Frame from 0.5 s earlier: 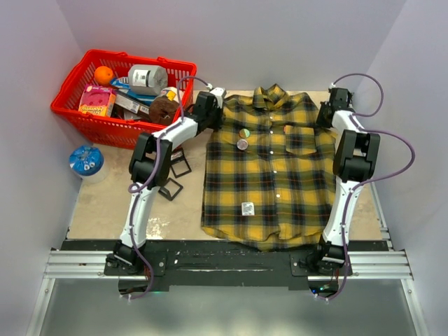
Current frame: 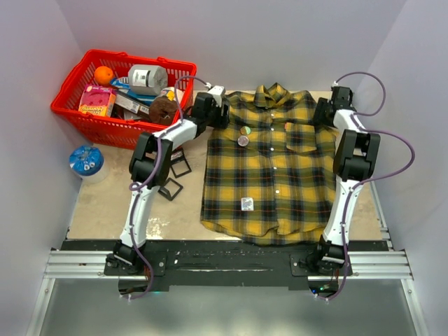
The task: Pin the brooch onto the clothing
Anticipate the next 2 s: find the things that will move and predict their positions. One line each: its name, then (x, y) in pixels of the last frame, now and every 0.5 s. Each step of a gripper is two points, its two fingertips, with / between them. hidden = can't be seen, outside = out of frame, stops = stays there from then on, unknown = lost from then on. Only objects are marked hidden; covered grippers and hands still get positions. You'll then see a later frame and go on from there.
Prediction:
robot's left gripper: (214, 117)/(228, 121) (218, 110)/(237, 118) (215, 85)/(238, 95) (151, 102)/(177, 106) (149, 131)/(175, 139)
robot's right gripper: (315, 120)/(329, 124) (317, 108)/(336, 113) (308, 106)/(329, 109) (319, 114)/(343, 118) (318, 123)/(342, 127)

